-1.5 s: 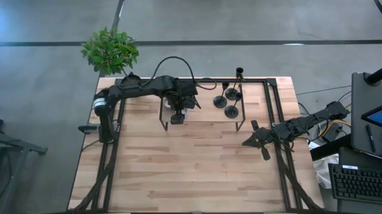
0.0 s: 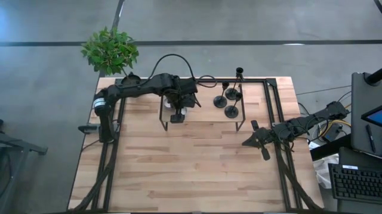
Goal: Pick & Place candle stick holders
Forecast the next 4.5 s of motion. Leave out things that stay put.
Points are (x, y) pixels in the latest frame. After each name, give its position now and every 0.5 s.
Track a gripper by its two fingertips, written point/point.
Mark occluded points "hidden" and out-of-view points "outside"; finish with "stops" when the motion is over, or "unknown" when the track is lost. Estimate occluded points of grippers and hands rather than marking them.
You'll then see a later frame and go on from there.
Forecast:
robot's left gripper: (185, 104)/(184, 119) (184, 97)/(183, 113) (186, 103)/(181, 122) (169, 111)/(163, 132) (161, 113)/(161, 131) (158, 117)/(157, 133) (160, 121)/(159, 137) stops

